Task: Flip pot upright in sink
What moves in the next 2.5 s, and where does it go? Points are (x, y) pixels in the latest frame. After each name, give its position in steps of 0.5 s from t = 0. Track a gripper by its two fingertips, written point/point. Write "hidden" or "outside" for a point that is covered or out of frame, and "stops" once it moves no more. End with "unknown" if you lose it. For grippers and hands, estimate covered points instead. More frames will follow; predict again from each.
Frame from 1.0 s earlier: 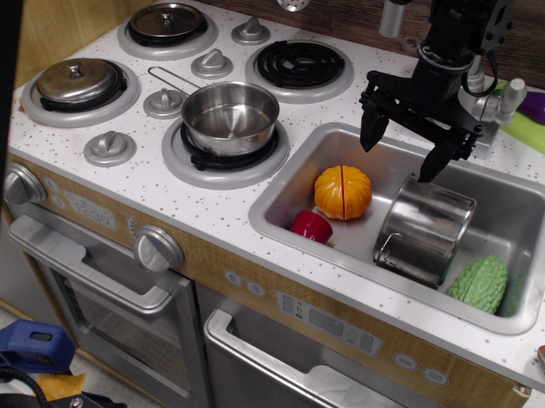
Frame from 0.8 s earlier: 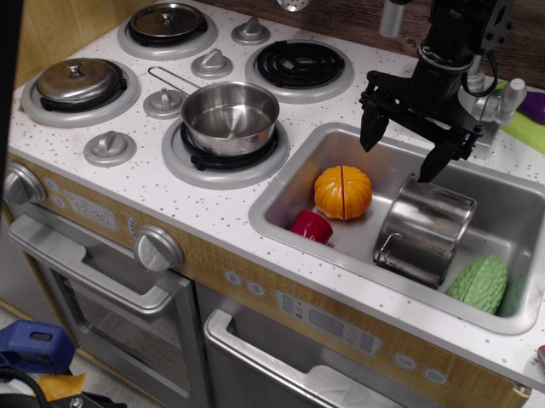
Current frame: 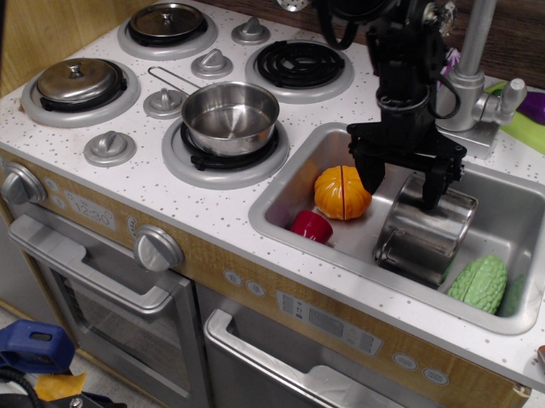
tall steel pot: (425, 230) (432, 229) (444, 222) (440, 236) (407, 216) (430, 226)
black robot gripper: (371, 194)/(428, 209) (400, 203)/(466, 207) (427, 197)/(485, 195) (470, 223)/(495, 225) (445, 212)/(461, 218) (450, 212)/(490, 219)

